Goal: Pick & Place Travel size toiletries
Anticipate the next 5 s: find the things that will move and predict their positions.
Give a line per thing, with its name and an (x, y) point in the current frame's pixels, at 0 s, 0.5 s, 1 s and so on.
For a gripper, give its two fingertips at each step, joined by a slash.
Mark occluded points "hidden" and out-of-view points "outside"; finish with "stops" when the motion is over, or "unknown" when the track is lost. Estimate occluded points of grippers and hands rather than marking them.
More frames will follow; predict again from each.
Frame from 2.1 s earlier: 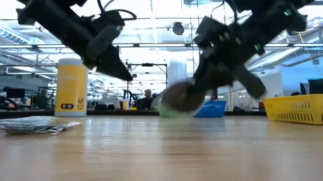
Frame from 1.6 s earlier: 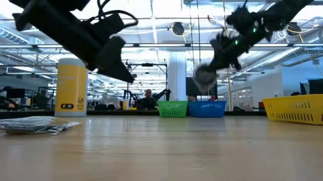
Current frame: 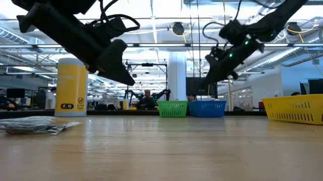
round dark item in clear wrapper: (34, 125) (34, 125) (34, 125) (34, 125) (53, 125) (101, 124) (148, 123) (177, 123) (185, 123) (191, 123) (177, 121)
robot's left gripper: (134, 83)/(135, 83) (134, 84)/(135, 84) (131, 82)/(132, 82) (57, 76)/(56, 75) (4, 126)/(3, 126) (128, 120)/(128, 120) (145, 103)/(146, 103) (152, 125)/(153, 125) (157, 131)/(158, 131) (164, 126)/(165, 126) (165, 124)/(166, 123)
robot's right gripper: (207, 84)/(210, 85) (206, 109)/(207, 109) (199, 84)/(199, 84) (207, 84)/(207, 84) (206, 89)/(206, 89) (217, 87)/(212, 88) (209, 122)/(193, 104) (203, 127)/(185, 102) (212, 128)/(194, 104) (216, 127)/(197, 105) (198, 116)/(185, 99)

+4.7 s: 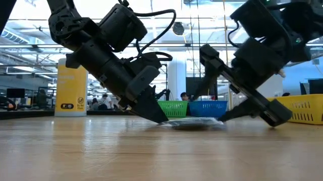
round dark item in clear wrapper: (191, 123) (173, 117) (173, 104) (198, 74) (203, 82) (203, 100) (207, 104) (207, 105) (209, 107) stops
robot's left gripper: (165, 125)/(165, 125) (167, 121)/(168, 121) (155, 74)/(155, 74) (127, 63)/(128, 63) (133, 73)/(134, 73) (133, 73)/(133, 73) (133, 74)/(133, 74) (133, 74)/(133, 74) (133, 74)/(133, 74) (133, 74)/(133, 74) (137, 71)/(137, 71)
robot's right gripper: (210, 126)/(191, 104) (195, 113)/(189, 106) (190, 105)/(189, 105) (212, 71)/(212, 71) (219, 74)/(219, 74) (212, 99)/(212, 99) (214, 102)/(216, 104) (222, 87)/(226, 89) (209, 100)/(209, 100) (209, 91)/(209, 91) (223, 73)/(223, 73)

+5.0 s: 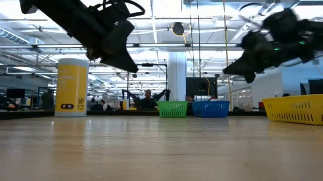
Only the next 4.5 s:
robot's left gripper: (137, 71)/(137, 71) (146, 67)/(146, 66) (130, 67)/(130, 67) (107, 61)/(107, 60) (98, 57)/(97, 57) (96, 57)/(96, 56) (87, 43)/(86, 43) (81, 52)/(81, 51) (80, 47)/(79, 47) (80, 46)/(80, 45)
robot's right gripper: (223, 73)/(223, 73) (250, 64)/(250, 64) (257, 65)/(257, 65) stops

